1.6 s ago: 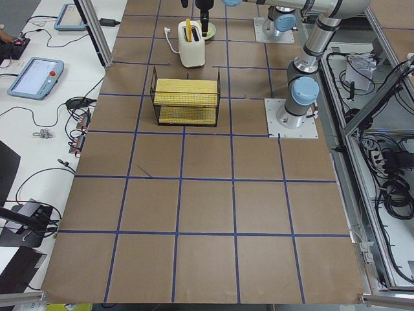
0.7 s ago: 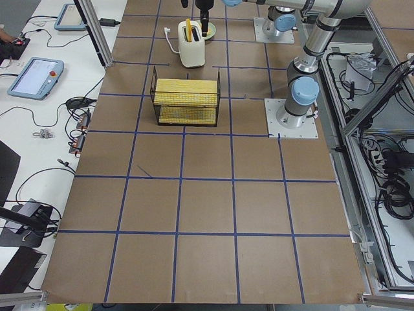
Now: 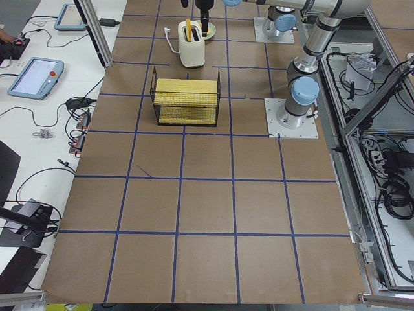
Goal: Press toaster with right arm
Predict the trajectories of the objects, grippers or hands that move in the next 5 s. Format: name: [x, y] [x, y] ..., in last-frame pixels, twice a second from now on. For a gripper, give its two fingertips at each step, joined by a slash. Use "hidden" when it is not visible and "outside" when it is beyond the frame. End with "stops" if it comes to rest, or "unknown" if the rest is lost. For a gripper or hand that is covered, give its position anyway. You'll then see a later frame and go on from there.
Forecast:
left gripper: [184, 7]/[186, 7] [184, 7]/[186, 7] [184, 7]/[186, 7] [184, 7]/[186, 7] [184, 7]/[186, 7] [184, 9]/[186, 9] [184, 11]/[186, 11] [187, 19]/[189, 19] [188, 23]/[190, 23] stops

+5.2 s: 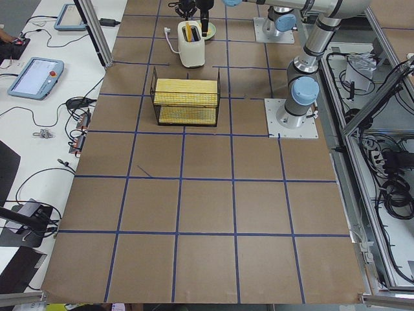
left gripper: [186, 25]/[188, 25] [186, 28]/[188, 28] [186, 30]/[188, 30] [186, 31]/[188, 31] [186, 30]/[188, 30] [186, 25]/[188, 25] [185, 17]/[187, 17] [184, 12]/[186, 12] [184, 7]/[186, 7] stops

